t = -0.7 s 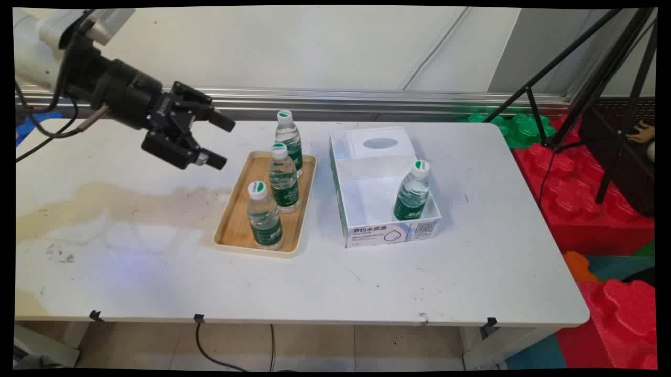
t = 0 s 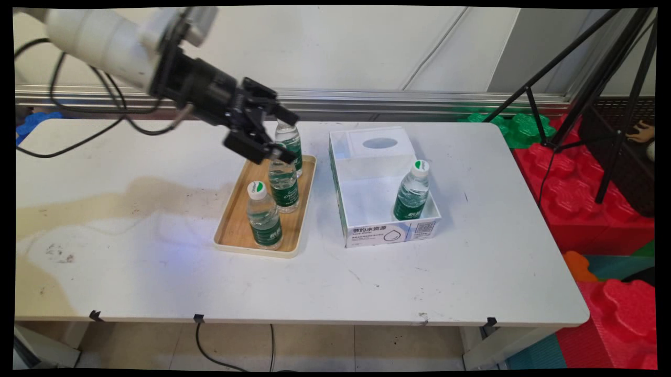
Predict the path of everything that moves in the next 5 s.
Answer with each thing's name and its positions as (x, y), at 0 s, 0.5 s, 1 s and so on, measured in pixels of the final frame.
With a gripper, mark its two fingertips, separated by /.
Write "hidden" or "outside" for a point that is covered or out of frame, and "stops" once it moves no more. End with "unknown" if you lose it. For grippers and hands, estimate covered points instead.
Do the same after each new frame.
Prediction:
water bottle with green label: (412, 195) (412, 195) (412, 195) (412, 195) (412, 195) (411, 192) (409, 184) (407, 176) (392, 159) (363, 135) (317, 117)
black two-finger gripper: (292, 158)/(297, 119) (342, 173)/(341, 135) (381, 184)/(377, 148) (403, 192)/(397, 158) (418, 200)/(411, 169) (424, 202)/(417, 175) (423, 194)/(417, 167) (422, 185)/(416, 160) (408, 169)/(404, 144) (379, 146)/(376, 121) (332, 126)/(330, 101)

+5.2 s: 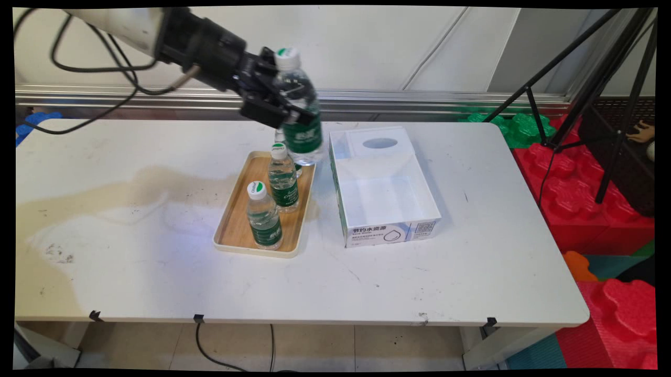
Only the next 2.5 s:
water bottle with green label: (299, 109) (246, 99) (220, 106) (228, 126) (243, 139) (255, 148)
black two-finger gripper: (313, 118)/(311, 93) (258, 110)/(259, 85) (232, 115)/(233, 92) (241, 133)/(241, 111) (255, 145)/(255, 124) (267, 153)/(266, 133)

